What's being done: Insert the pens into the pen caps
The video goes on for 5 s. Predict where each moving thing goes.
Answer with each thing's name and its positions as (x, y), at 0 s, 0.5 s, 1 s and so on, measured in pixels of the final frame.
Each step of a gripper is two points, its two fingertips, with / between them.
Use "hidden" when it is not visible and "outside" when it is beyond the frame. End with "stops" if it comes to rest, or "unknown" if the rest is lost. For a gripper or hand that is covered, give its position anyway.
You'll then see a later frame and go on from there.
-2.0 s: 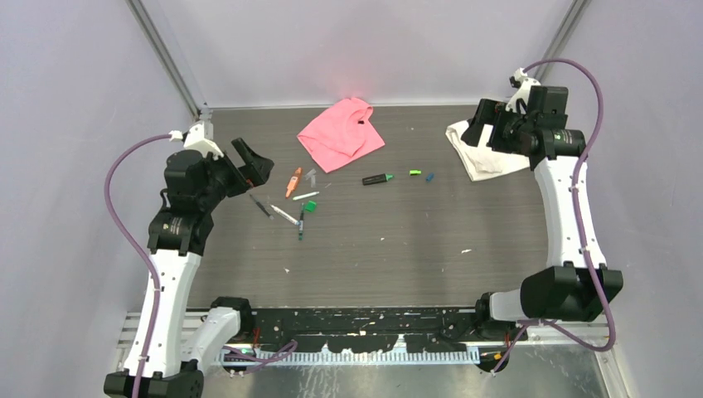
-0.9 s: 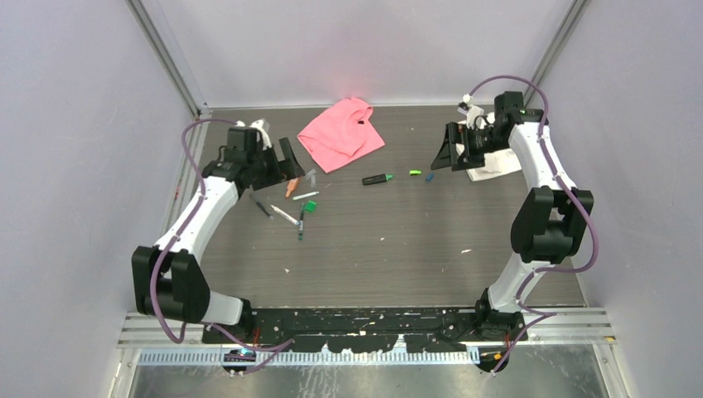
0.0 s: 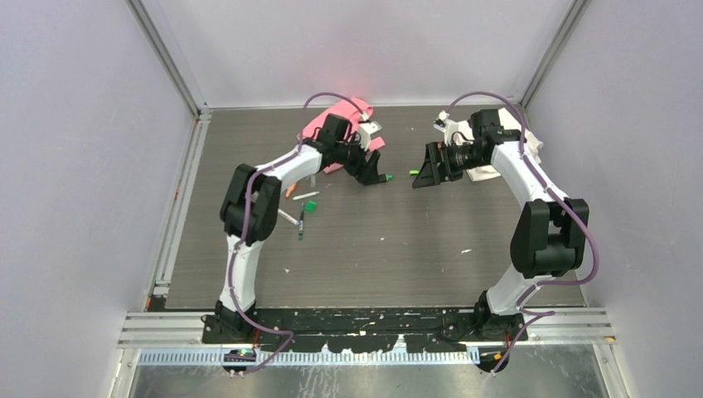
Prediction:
black highlighter with green tip: (377, 179) (377, 179) (379, 180) (372, 180) (361, 177) (354, 170) (354, 168) (355, 167) (353, 162) (350, 156) (347, 154)
robot's left gripper: (368, 166)/(379, 179) (375, 176)/(380, 184) (380, 179)/(383, 186) (371, 184)/(377, 188) (360, 169)/(366, 166) (353, 171)/(357, 165) (355, 171)/(358, 165) (354, 171)/(358, 164) (336, 166)/(348, 151) (324, 164)/(334, 163) (342, 149)/(346, 148)
robot's right gripper: (413, 186)/(429, 182) (415, 183)/(430, 180) (414, 183)/(428, 181) (414, 183)/(427, 181) (379, 186)/(389, 188) (361, 186)/(372, 188) (356, 179)/(364, 180) (359, 177)/(360, 177) (358, 176)/(360, 177) (356, 165)/(357, 166) (350, 161)/(349, 161)

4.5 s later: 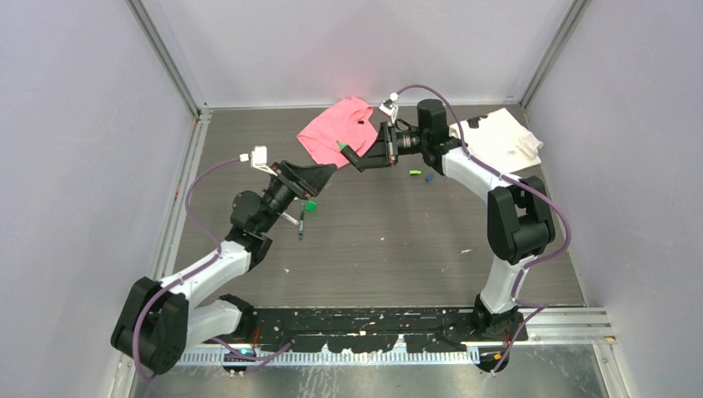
black highlighter with green tip: (350, 156) (347, 154) (344, 152) (328, 147) (311, 143) (314, 140) (318, 138) (323, 137) (326, 136) (331, 137) (352, 152)
robot's left gripper: (324, 165)/(334, 163) (342, 150)/(346, 148) (348, 144)/(349, 144) (337, 140)/(338, 141) (313, 133)/(314, 137) (311, 134)/(314, 138) (317, 128)/(319, 131) (330, 130)/(331, 134) (334, 129)/(335, 133) (331, 124)/(333, 128) (323, 125)/(327, 135)
robot's right gripper: (356, 166)/(357, 166) (350, 161)/(349, 161) (350, 163)/(349, 163) (360, 145)/(350, 144) (362, 81)/(350, 78) (355, 53)/(360, 42) (379, 180)/(376, 152) (351, 155)/(353, 130) (326, 154)/(327, 141) (321, 149)/(321, 146) (322, 146)/(322, 142)

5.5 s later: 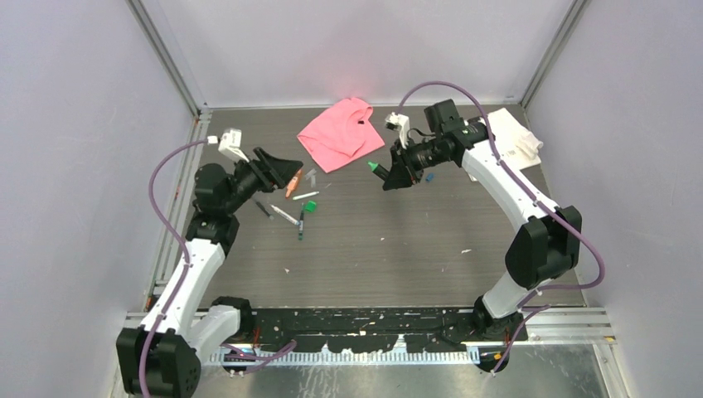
black highlighter with green tip: (380, 173) (391, 184) (393, 181) (394, 182) (393, 182) (393, 183) (393, 183) (393, 182) (389, 171) (369, 169) (364, 162)
green highlighter cap: (311, 206) (311, 206) (311, 206) (312, 206) (313, 207) (313, 207) (313, 206) (315, 202) (334, 158) (343, 140) (347, 139)
robot's left gripper: (287, 164)/(301, 162) (306, 193)/(324, 195) (309, 202)/(323, 207) (308, 203)/(322, 209) (306, 205)/(321, 210) (307, 207)/(320, 209) (309, 205)/(319, 207) (313, 203)/(319, 204) (332, 152)/(337, 149) (340, 137)/(342, 131) (344, 137)/(347, 132)
robot's right gripper: (384, 188)/(385, 185) (393, 198)/(395, 196) (395, 196)/(397, 194) (395, 197)/(397, 195) (395, 198)/(397, 196) (394, 198)/(396, 196) (394, 198)/(396, 196) (394, 199)/(396, 197) (392, 184)/(394, 181) (368, 184)/(370, 181) (364, 175)/(366, 173)

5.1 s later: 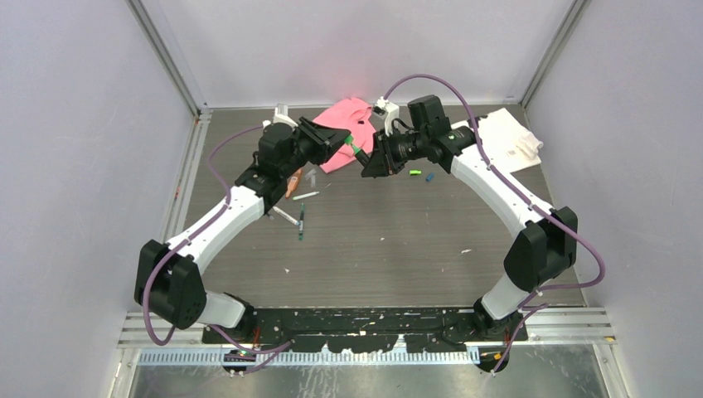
black highlighter with green tip: (364, 159) (364, 156) (364, 153) (362, 140) (360, 125) (360, 124) (360, 125) stops
green highlighter cap: (348, 140) (352, 140) (357, 141) (356, 126) (354, 109) (354, 109) (354, 110) (355, 111) (355, 113) stops
robot's left gripper: (345, 138)/(348, 133) (350, 142)/(352, 136) (354, 138)/(358, 134) (357, 120)/(362, 117) (351, 108)/(359, 104) (354, 125)/(371, 120) (324, 115)/(334, 119) (339, 102)/(345, 107) (359, 101)/(361, 106) (361, 97)/(362, 101) (362, 98)/(363, 99)
robot's right gripper: (363, 174)/(365, 172) (360, 172)/(363, 171) (361, 168)/(364, 166) (361, 151)/(363, 149) (356, 139)/(358, 136) (354, 132)/(356, 129) (355, 139)/(355, 136) (354, 145)/(353, 142) stops

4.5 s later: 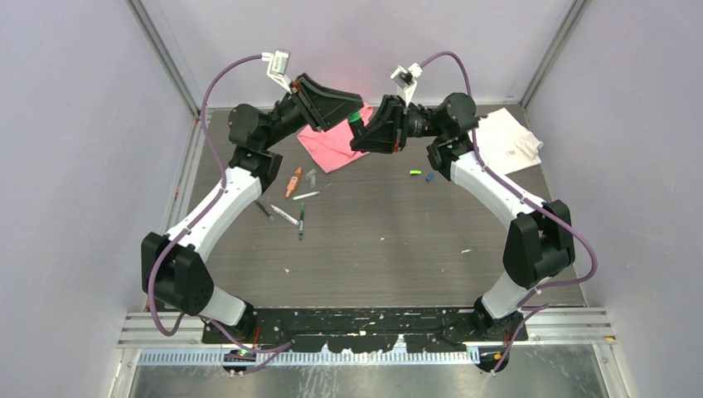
black highlighter with green tip: (358, 130) (356, 129) (355, 128) (363, 120) (372, 111) (367, 114) (361, 121) (357, 134) (352, 152) (353, 157) (356, 145)
green highlighter cap: (354, 115) (350, 115) (347, 115) (352, 115) (359, 116) (355, 113) (351, 111) (349, 121) (347, 137) (346, 142) (359, 138)
robot's left gripper: (361, 96)/(362, 100) (362, 98)/(363, 99) (354, 99)/(356, 100) (364, 107)/(366, 108) (361, 107)/(362, 106) (359, 105)/(361, 105) (356, 95)/(358, 96) (363, 114)/(365, 115) (357, 125)/(359, 126) (354, 130)/(356, 132) (352, 122)/(354, 124)
robot's right gripper: (351, 147)/(350, 144) (351, 145)/(349, 143) (351, 142)/(351, 139) (369, 116)/(368, 114) (367, 117)/(366, 115) (364, 121)/(364, 119) (350, 134)/(349, 132) (341, 156)/(341, 154) (340, 165)/(340, 163) (347, 164)/(346, 162) (353, 145)/(352, 144)

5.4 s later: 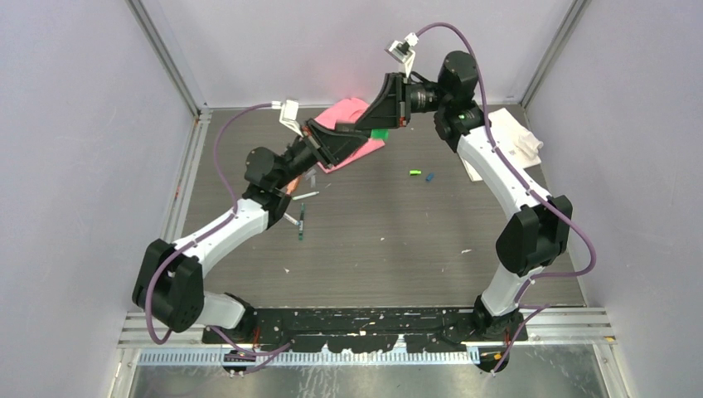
black highlighter with green tip: (357, 131) (363, 148) (363, 159) (354, 163) (340, 173) (333, 179) (331, 178) (332, 166) (332, 158) (335, 154) (341, 151)
green highlighter cap: (380, 134) (376, 135) (380, 150) (386, 145) (393, 173) (387, 198) (386, 206) stops
robot's left gripper: (367, 137)/(368, 139) (368, 166)/(370, 167) (370, 175)/(371, 175) (367, 175)/(368, 175) (350, 186)/(351, 186) (344, 193)/(345, 193) (342, 194)/(343, 194) (340, 180)/(341, 180) (344, 166)/(345, 165) (350, 162)/(351, 161) (351, 165)/(354, 164)
robot's right gripper: (355, 125)/(354, 124) (353, 132)/(354, 131) (355, 145)/(356, 145) (359, 136)/(360, 136) (371, 163)/(373, 163) (373, 200)/(376, 200) (369, 196)/(376, 194) (374, 175)/(385, 173) (350, 141)/(352, 147) (328, 150)/(329, 155) (329, 150)/(329, 151)

